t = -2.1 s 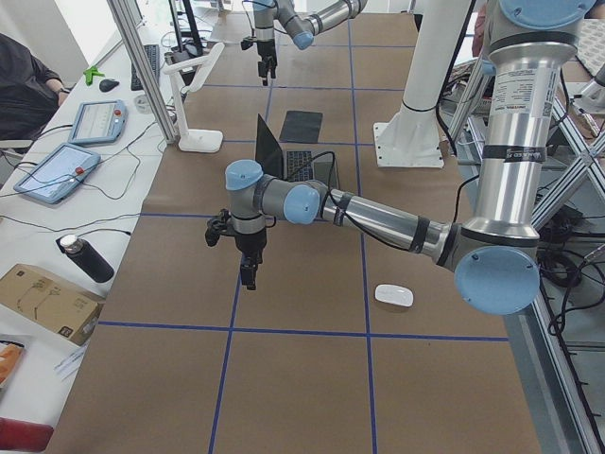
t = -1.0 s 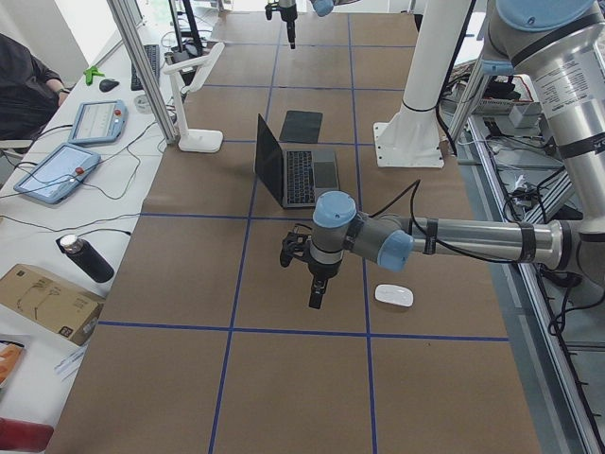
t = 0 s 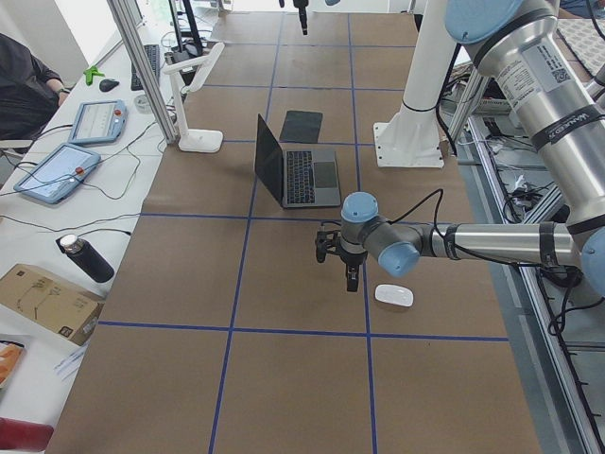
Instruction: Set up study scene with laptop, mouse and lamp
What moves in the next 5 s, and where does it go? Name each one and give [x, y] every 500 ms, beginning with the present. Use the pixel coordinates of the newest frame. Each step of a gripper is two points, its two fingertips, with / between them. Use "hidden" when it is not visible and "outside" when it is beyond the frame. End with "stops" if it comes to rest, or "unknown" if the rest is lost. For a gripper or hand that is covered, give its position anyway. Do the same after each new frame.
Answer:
robot's left gripper: [349, 289]/[349, 263] [365, 292]/[365, 267] [379, 294]/[380, 269] [388, 297]/[389, 273] [391, 303]/[393, 279] [389, 307]/[392, 283] [390, 307]/[393, 283] [393, 307]/[396, 284] [396, 306]/[398, 286] [397, 304]/[400, 287] [399, 300]/[401, 284]

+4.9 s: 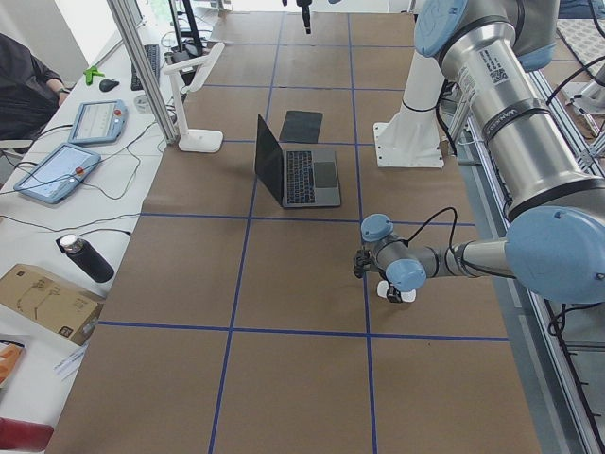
white computer mouse: [396, 291] [383, 277] [370, 262] [358, 248] [345, 226] [332, 204] [319, 182] [321, 162] [323, 142] [322, 124] [314, 113]
robot's left gripper: [399, 301]/[401, 285] [394, 284]/[396, 268] [381, 267]/[383, 251] [362, 258]/[362, 242] [344, 239]/[345, 224] [323, 218]/[324, 204] [322, 191]/[322, 178] [337, 165]/[335, 153] [334, 147]/[332, 135] [328, 129]/[325, 119] [319, 119]/[316, 109]

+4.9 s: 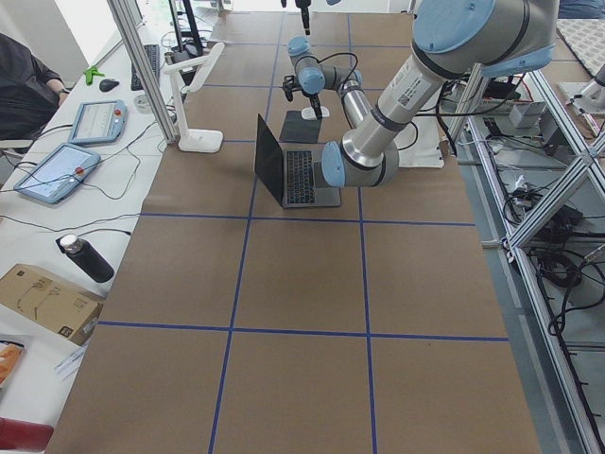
white computer mouse: [315, 113] [309, 116] [304, 120] [302, 122] [302, 123] [302, 124] [302, 124] [302, 124] [302, 124] hidden hidden
robot's left gripper: [320, 119]/[317, 109] [311, 121]/[309, 112] [308, 126]/[305, 117] [306, 128]/[304, 119] [306, 128]/[304, 118] [308, 129]/[305, 116] [308, 126]/[305, 112] [313, 128]/[311, 113] [317, 137]/[316, 120] [306, 166]/[309, 147] [267, 225]/[276, 204]
robot's right gripper: [309, 35]/[308, 26] [309, 35]/[308, 26] [309, 35]/[308, 26] [309, 35]/[308, 26] [308, 35]/[308, 26] [308, 35]/[307, 26] [308, 34]/[307, 25] [304, 27]/[305, 20] [303, 24]/[304, 17] [301, 16]/[304, 8] [304, 8]/[308, 0]

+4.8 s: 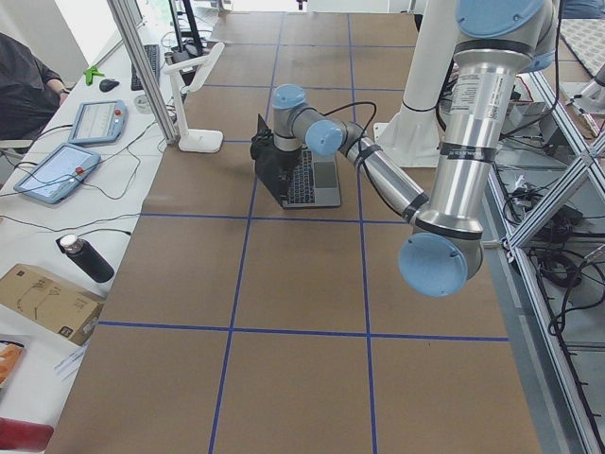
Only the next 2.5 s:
robot's left gripper: [285, 198]/[291, 179] [245, 271]/[259, 246] [251, 319]/[268, 290] [270, 329]/[282, 296] [276, 332]/[287, 298] [277, 333]/[286, 298]
robot's right gripper: [302, 10]/[306, 2] [307, 5]/outside outside outside stops

